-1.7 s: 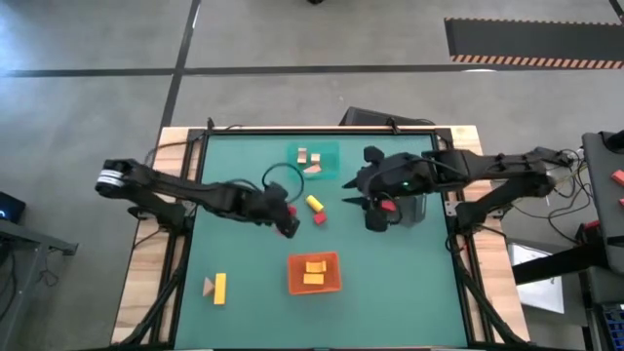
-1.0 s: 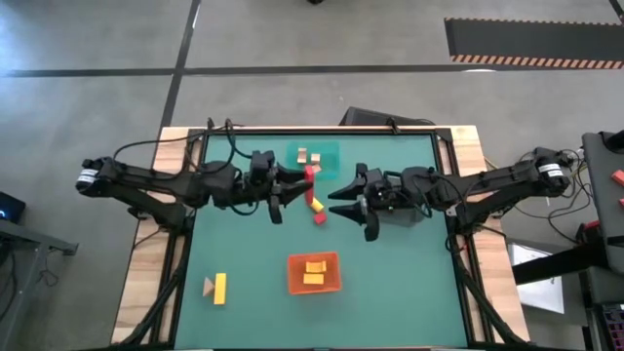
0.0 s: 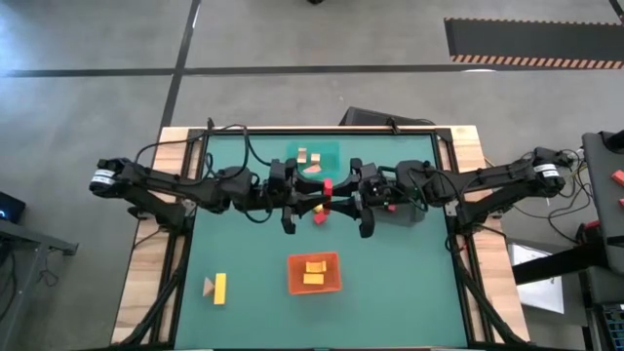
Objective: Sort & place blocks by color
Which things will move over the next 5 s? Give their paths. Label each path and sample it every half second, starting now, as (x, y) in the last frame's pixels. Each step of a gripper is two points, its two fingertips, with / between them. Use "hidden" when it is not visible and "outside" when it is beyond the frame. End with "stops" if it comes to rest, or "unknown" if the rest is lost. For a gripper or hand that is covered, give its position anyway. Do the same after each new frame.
long red block: (328, 197) (340, 195) (375, 191) (388, 200) (389, 206) (385, 214) stops
robot's left gripper: (329, 188)/(329, 196) (326, 185)/(328, 201) (321, 179)/(323, 194) (319, 174)/(322, 188) (318, 172)/(321, 186) (312, 181)/(318, 193) (275, 201)/(287, 209) (268, 187)/(278, 196) (255, 165)/(265, 177) stops
robot's right gripper: (323, 201)/(323, 193) (329, 202)/(330, 195) (373, 196)/(376, 190) (391, 206)/(393, 200) (390, 209)/(392, 198) (389, 204)/(393, 195) (366, 191)/(371, 185) (328, 195)/(333, 192) (317, 209)/(327, 204) (314, 217)/(324, 211) (314, 221)/(324, 215)

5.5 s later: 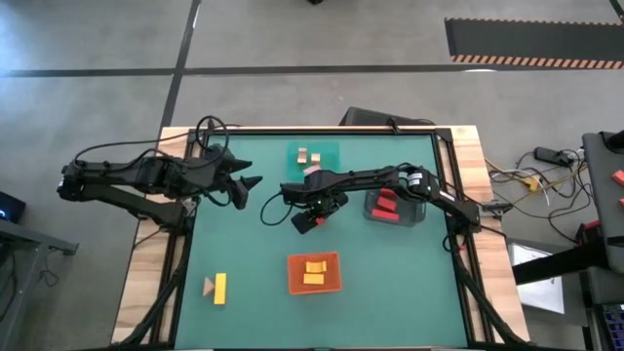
red cube: (320, 217) (320, 217) (326, 212) (344, 207) (376, 205) (402, 205) (405, 213) stops
robot's left gripper: (252, 164)/(262, 176) (252, 164)/(262, 176) (254, 165)/(264, 178) (256, 166)/(266, 178) (258, 167)/(268, 179) (262, 168)/(273, 179) (266, 169)/(277, 179) (268, 175)/(280, 184) (246, 206)/(260, 213) (248, 203)/(261, 211) (249, 197)/(262, 205)
robot's right gripper: (314, 224)/(324, 217) (316, 223)/(322, 218) (320, 219)/(328, 214) (330, 212)/(337, 206) (368, 210)/(375, 205) (398, 208)/(406, 205) (402, 210)/(412, 206) (397, 207)/(408, 202) (367, 183)/(377, 180) (351, 167)/(361, 165) (333, 175)/(343, 171)

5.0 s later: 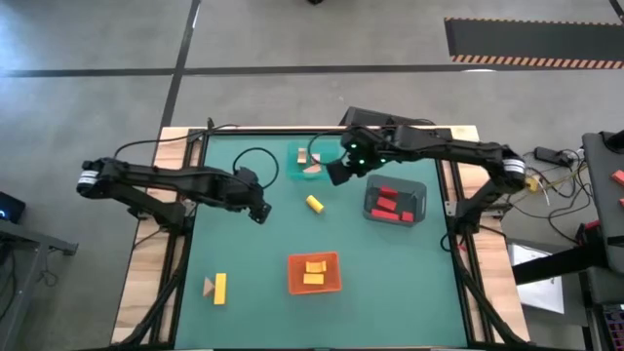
robot's left gripper: (249, 197)/(262, 205) (244, 189)/(257, 196) (239, 178)/(252, 185) stops
robot's right gripper: (333, 175)/(343, 171) (320, 183)/(330, 177) (311, 202)/(320, 194) (313, 209)/(321, 201) (314, 208)/(318, 204) (313, 207)/(317, 203) (311, 208)/(314, 203) (322, 226)/(325, 220) (330, 249)/(331, 243) (321, 268)/(322, 262) (317, 277)/(318, 270)

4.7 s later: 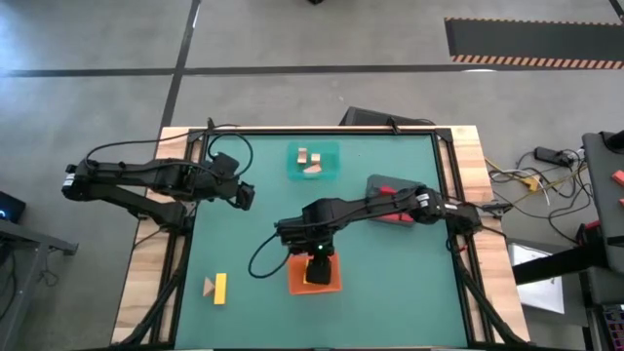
robot's left gripper: (240, 178)/(253, 186) (240, 178)/(253, 186) (240, 178)/(253, 186) (242, 190)/(254, 198) (243, 223)/(256, 230) (224, 259)/(238, 266) (199, 276)/(214, 284) (199, 278)/(214, 286) (199, 281)/(213, 289) (205, 289)/(216, 295) (209, 290)/(214, 293)
robot's right gripper: (320, 271)/(320, 265) (316, 277)/(316, 270) (315, 276)/(316, 267) (316, 266)/(317, 258) (316, 227)/(316, 220) (321, 194)/(322, 187) (323, 189)/(323, 182) stops

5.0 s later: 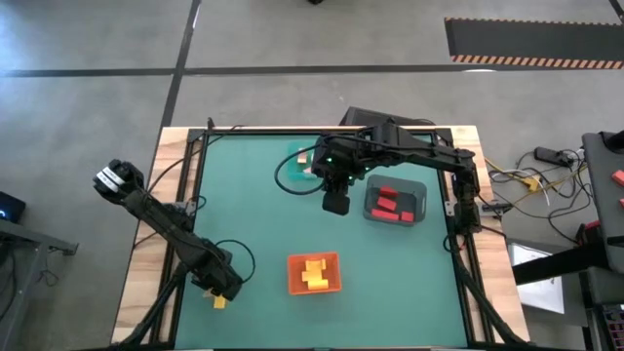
wooden triangular block: (210, 291) (208, 287) hidden hidden (285, 200) (298, 179) (304, 161) (321, 148) (328, 144) (319, 154) (319, 158)
robot's left gripper: (209, 290)/(214, 293) (206, 287)/(211, 290) (220, 281)/(225, 283) (261, 230)/(265, 233) (284, 197)/(287, 201) (298, 177)/(300, 181) (302, 161)/(304, 164) (323, 148)/(325, 151) (326, 136)/(329, 139) (314, 149)/(318, 151) (315, 152)/(319, 155)
robot's right gripper: (323, 189)/(324, 184) (324, 189)/(325, 184) (329, 184)/(329, 181) (327, 167)/(328, 164) (327, 166)/(327, 162) (331, 162)/(331, 158) (340, 163)/(341, 160) (353, 168)/(354, 165) (357, 168)/(358, 164) stops

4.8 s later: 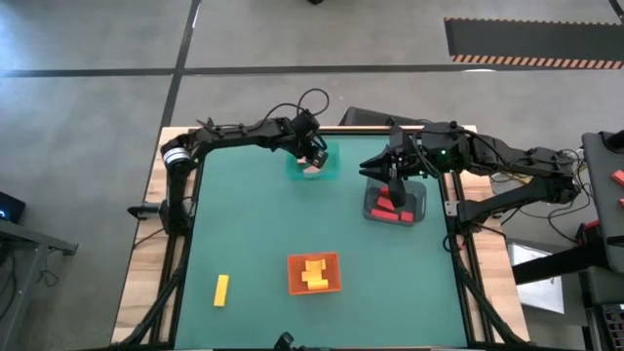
wooden triangular block: (318, 158) (320, 157) (325, 163) (329, 167) stops
long yellow block: (221, 291) (221, 291) (221, 291) (221, 291) (221, 291) (221, 291) (221, 291) (221, 291) (221, 291) (220, 290) (229, 280)
robot's left gripper: (312, 153)/(316, 156) (322, 150)/(325, 152) (321, 150)/(327, 153) (324, 150)/(330, 154) (288, 187)/(293, 193) (241, 237)/(249, 243) (216, 269)/(225, 273) (218, 279)/(227, 284) (217, 280)/(226, 284) (218, 280)/(225, 284) (230, 275)/(236, 279)
robot's right gripper: (359, 170)/(360, 167) (359, 169)/(360, 165) (359, 169)/(360, 165) (359, 169)/(359, 166) (343, 173)/(343, 169) (336, 171)/(337, 167) (337, 168)/(337, 164) (337, 168)/(337, 164) (337, 168)/(337, 164) (337, 168)/(337, 164) (337, 175)/(337, 171)

